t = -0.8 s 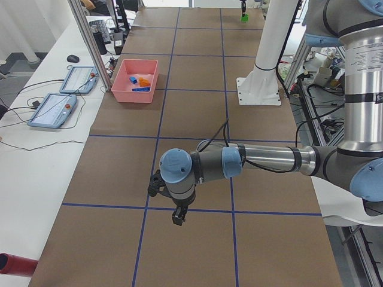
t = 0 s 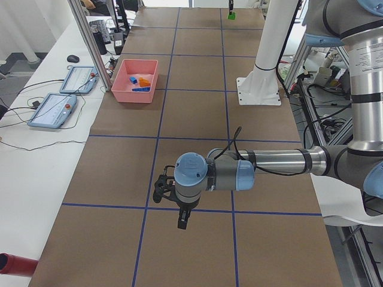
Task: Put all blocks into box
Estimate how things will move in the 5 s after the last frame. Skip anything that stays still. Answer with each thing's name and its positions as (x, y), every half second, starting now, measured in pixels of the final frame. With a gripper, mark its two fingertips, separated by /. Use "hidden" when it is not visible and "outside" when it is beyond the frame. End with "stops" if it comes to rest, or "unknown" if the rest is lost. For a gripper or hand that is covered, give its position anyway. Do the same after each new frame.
green block: (232, 16) (207, 14) (182, 12) (163, 21) (149, 41) (145, 58) (145, 68) (145, 74) stops
robot's right gripper: (231, 15)/(231, 14) (205, 12)/(205, 11) (178, 7)/(178, 5) (160, 19)/(161, 17) (148, 40)/(149, 38) (143, 58)/(144, 56) (143, 64)/(144, 62) (140, 64)/(144, 57) (138, 52)/(142, 45) (152, 29)/(153, 23) (174, 16)/(172, 10)

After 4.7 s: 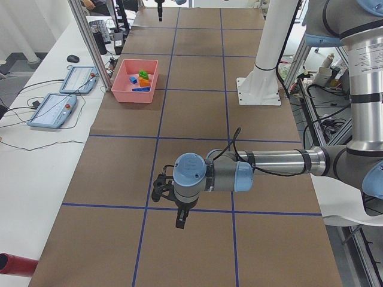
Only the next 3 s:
robot's right gripper: (162, 22)/(162, 16) (182, 12)/(181, 6) (193, 8)/(193, 2) stops

